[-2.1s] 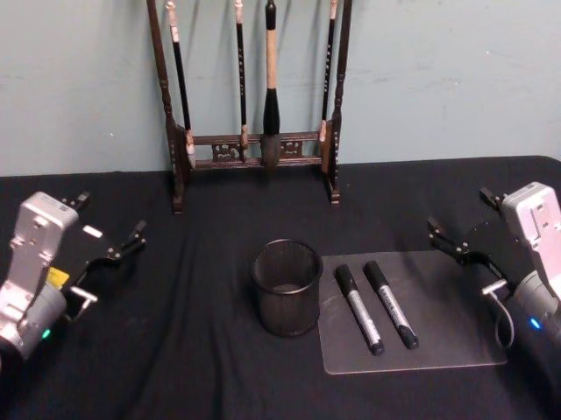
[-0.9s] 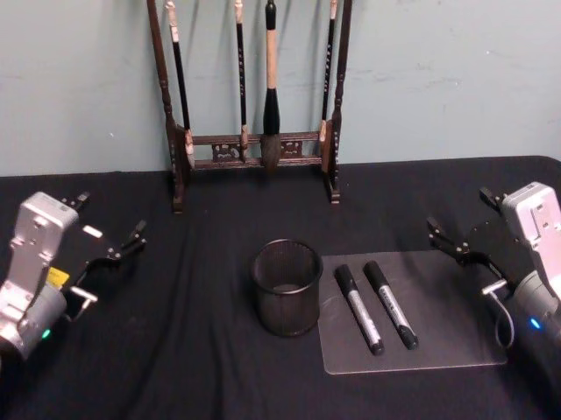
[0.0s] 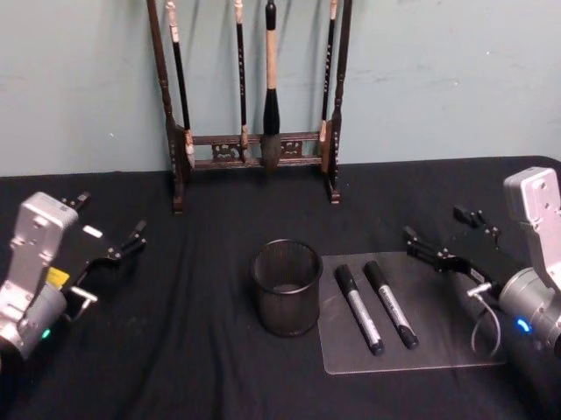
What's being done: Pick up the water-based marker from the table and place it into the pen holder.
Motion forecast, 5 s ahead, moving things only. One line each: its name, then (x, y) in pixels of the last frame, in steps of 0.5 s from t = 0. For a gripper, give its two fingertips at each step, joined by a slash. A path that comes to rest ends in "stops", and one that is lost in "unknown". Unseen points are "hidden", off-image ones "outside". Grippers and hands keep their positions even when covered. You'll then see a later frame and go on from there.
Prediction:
black and silver marker: (391, 304) (391, 304) (391, 304) (391, 304) (391, 304) (391, 304) (394, 304) (396, 303) (399, 301) (401, 293) (401, 280)
robot's right gripper: (409, 234)/(457, 212) (388, 266)/(431, 243) (381, 284)/(423, 259) (376, 295)/(417, 269) (375, 300)/(415, 274) (376, 303)/(416, 278) (376, 305)/(416, 280) (380, 301)/(410, 282) (391, 295)/(402, 288) (392, 294)/(401, 288) (394, 276)/(402, 271)

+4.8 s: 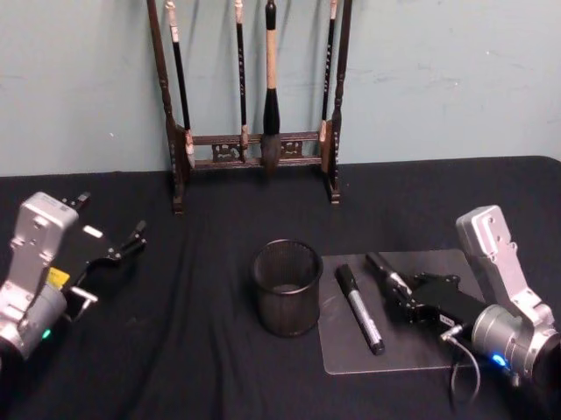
black and silver marker: (401, 286) (400, 270) (399, 253) (389, 245) (364, 230) (332, 218) (303, 211) (280, 213) (268, 216) (268, 249) (285, 271)
black and silver marker: (360, 309) (352, 311) (343, 313) stops
robot's right gripper: (393, 282)/(401, 277) (393, 262)/(401, 257) (393, 247)/(402, 242) (381, 244)/(389, 238) (358, 227)/(366, 220) (321, 214)/(329, 207) (292, 209)/(300, 202) (268, 211)/(276, 204) (256, 215)/(263, 207) (253, 217)/(265, 205) (244, 225)/(273, 196)

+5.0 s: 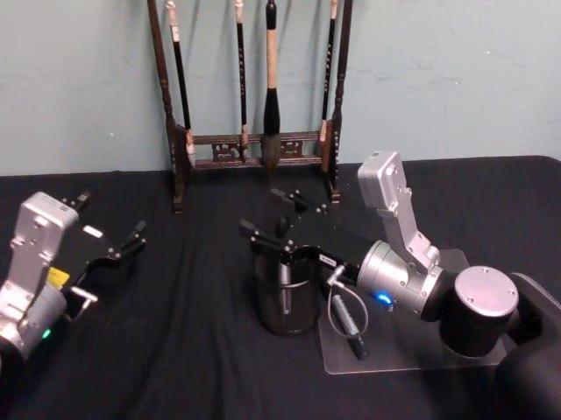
robot's right gripper: (244, 225)/(273, 196) (242, 229)/(278, 192) (257, 227)/(294, 191) (282, 225)/(325, 194) (309, 224)/(356, 195) (327, 245)/(375, 216) (340, 274)/(387, 245) (334, 301)/(379, 272) (325, 315)/(368, 287) (325, 320)/(366, 291) (325, 322)/(365, 292)

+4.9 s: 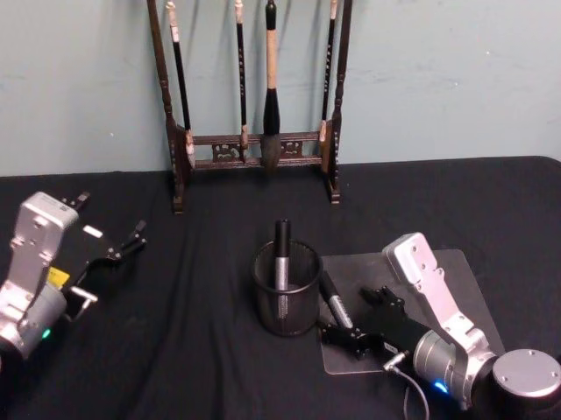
black and silver marker: (340, 314) (343, 312) (346, 310) (350, 308) (354, 299) (353, 272) (347, 243) (342, 215) (320, 208) (294, 208) (279, 215)
robot's right gripper: (325, 322)/(365, 292) (326, 321)/(364, 293) (334, 314)/(356, 298) (342, 310)/(351, 304) (348, 300)/(357, 295) (351, 268)/(360, 263) (361, 230)/(370, 225) (340, 213)/(349, 208) (312, 202)/(321, 195) (288, 207)/(296, 201) (272, 217)/(280, 210)

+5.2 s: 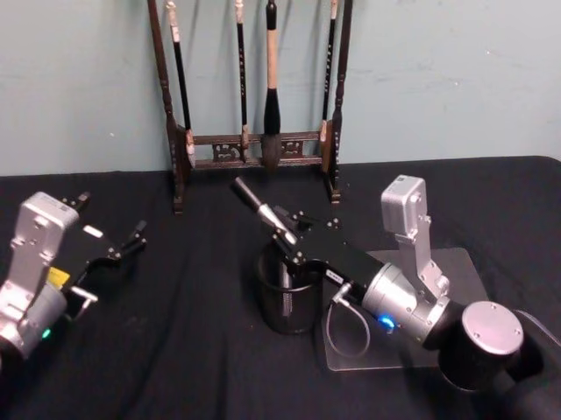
black and silver marker: (273, 220) (269, 221) (277, 274) (276, 279) stops
robot's right gripper: (267, 221)/(275, 214) (263, 219)/(271, 212) (257, 223)/(275, 207) (248, 231)/(284, 200) (247, 233)/(286, 199) (256, 224)/(296, 191) (293, 209)/(336, 181) (331, 213)/(376, 190) (346, 233)/(393, 214) (350, 243)/(395, 225) (350, 243)/(395, 225)

